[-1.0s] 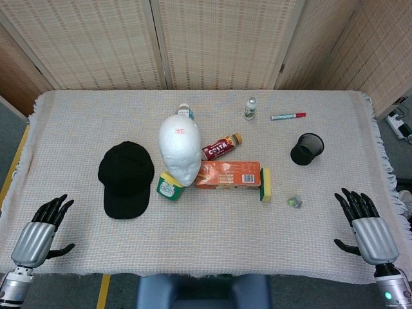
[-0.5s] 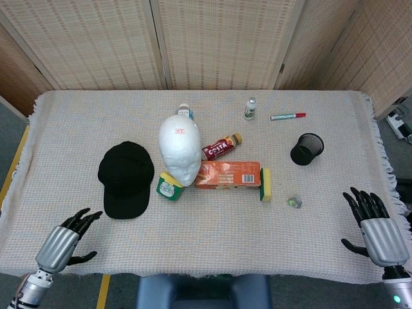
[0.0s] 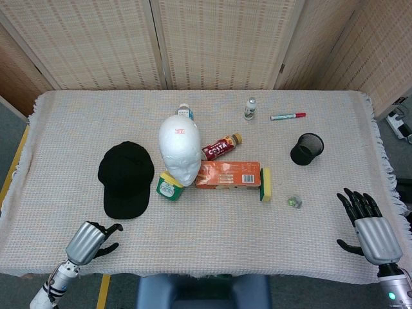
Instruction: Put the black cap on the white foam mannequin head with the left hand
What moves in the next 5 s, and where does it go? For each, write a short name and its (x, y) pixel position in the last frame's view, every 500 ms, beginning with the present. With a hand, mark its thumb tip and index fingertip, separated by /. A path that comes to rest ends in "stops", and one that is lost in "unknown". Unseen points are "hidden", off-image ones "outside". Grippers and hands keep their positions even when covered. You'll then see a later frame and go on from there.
black cap: (126, 179) (126, 179) (126, 179) (126, 178) (126, 174) (124, 167) (120, 149) (115, 117) (145, 103) (177, 143) (175, 148)
left robot hand: (118, 244)/(122, 230) (126, 230)/(129, 220) (126, 223)/(130, 212) (125, 216)/(129, 206) (122, 208)/(126, 199) (114, 199)/(116, 190) (103, 180)/(102, 171) (91, 148)/(86, 138) (119, 135)/(115, 127) (151, 173)/(149, 164) (149, 175)/(146, 166)
right robot hand: (337, 241)/(337, 194) (338, 239)/(339, 192) (336, 242)/(337, 194) (336, 245)/(334, 197) (334, 248)/(332, 200) (333, 250)/(330, 202) (334, 253)/(331, 203) (338, 254)/(337, 202) (344, 249)/(347, 197) (348, 252)/(352, 198) (347, 254)/(351, 200)

